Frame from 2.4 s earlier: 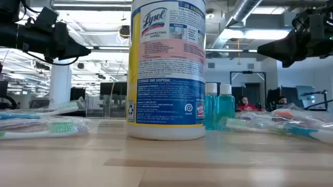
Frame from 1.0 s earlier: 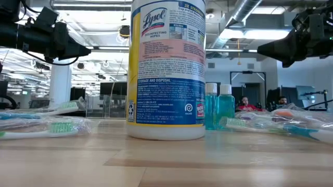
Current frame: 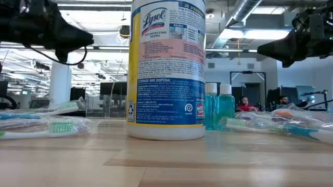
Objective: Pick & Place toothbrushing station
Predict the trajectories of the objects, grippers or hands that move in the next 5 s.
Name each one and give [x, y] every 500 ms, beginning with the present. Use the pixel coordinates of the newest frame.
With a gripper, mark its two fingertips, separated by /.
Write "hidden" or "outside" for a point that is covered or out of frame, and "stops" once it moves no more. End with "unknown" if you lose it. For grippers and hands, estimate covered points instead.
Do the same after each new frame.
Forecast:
green wrapped toothbrush: [40, 111] [40, 111] [40, 111] [40, 111] [40, 111] [40, 111] [40, 112] [42, 106] [47, 99] [62, 85] [77, 71]
robot's left gripper: [94, 43]/[93, 39] [78, 73]/[76, 69] [57, 89]/[53, 85] [56, 99]/[51, 94] [56, 103]/[52, 99] [56, 110]/[49, 106] [59, 113]/[54, 111] [60, 113]/[57, 112] [68, 91]/[68, 91] [91, 61]/[91, 61] [94, 51]/[94, 51]

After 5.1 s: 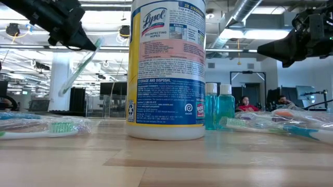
green wrapped toothbrush: [80, 68] [89, 69] [97, 70] [101, 73] [98, 80] [97, 83] [98, 90] [101, 96] [103, 98] stops
robot's left gripper: [96, 48]/[96, 48] [104, 43]/[104, 43] [109, 44]/[109, 44] [104, 55]/[104, 55] [100, 62]/[100, 62] [101, 67]/[101, 67] [100, 72]/[100, 72] [99, 76]/[103, 75] [102, 76]/[107, 75] [109, 74]/[112, 73] [101, 86]/[102, 86]

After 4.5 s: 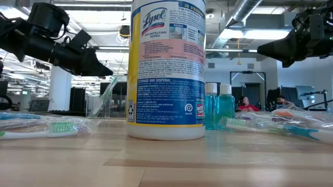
robot's left gripper: [109, 74]/[112, 73] [101, 86]/[102, 86] [74, 99]/[73, 95] [60, 109]/[58, 106] [50, 112]/[48, 110] [47, 118]/[45, 116] [51, 117]/[51, 116] [51, 116]/[51, 116] [49, 117]/[49, 117] [54, 117]/[54, 116] [52, 122]/[52, 121]

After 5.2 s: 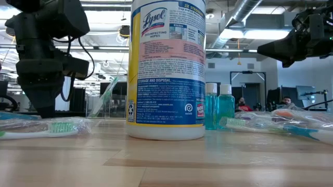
blue wrapped toothbrush: [18, 116] [39, 100] [61, 84] [79, 70] [91, 62] [102, 59] [102, 66] [102, 72] [101, 77] [100, 82] [99, 88]
robot's left gripper: [51, 125]/[51, 125] [59, 113]/[59, 113] [86, 85]/[86, 84] [99, 55]/[99, 55] [100, 49]/[100, 49] [111, 46]/[111, 46] [111, 51]/[111, 51] [104, 57]/[105, 57] [100, 63]/[101, 63] [102, 68]/[102, 68] [103, 74]/[103, 74]

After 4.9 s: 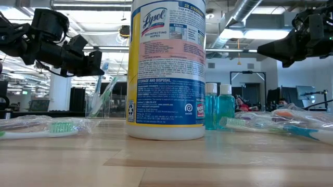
blue wrapped toothbrush: [99, 87] [98, 92] [97, 95] stops
robot's left gripper: [103, 73]/[103, 73] [103, 79]/[103, 79] [100, 81]/[103, 81] [98, 80]/[104, 80] [100, 67]/[107, 66] [100, 58]/[105, 56] [93, 32]/[95, 24] [80, 34]/[74, 16] [38, 66]/[34, 42] [27, 89]/[29, 68] [29, 82]/[31, 68]

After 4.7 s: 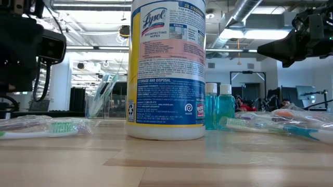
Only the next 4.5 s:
orange wrapped toothbrush: [7, 123] [7, 123] [7, 123] [7, 123] [7, 123] [15, 117] [27, 108] [40, 98] [64, 80] [80, 64]
robot's left gripper: [29, 89]/[32, 69] [21, 85]/[24, 74] [27, 99]/[33, 94] [21, 113]/[28, 110] [26, 118]/[33, 116] [24, 125]/[30, 124] [42, 121]/[42, 121] [69, 95]/[70, 95] [87, 67]/[87, 67] [93, 49]/[93, 49]

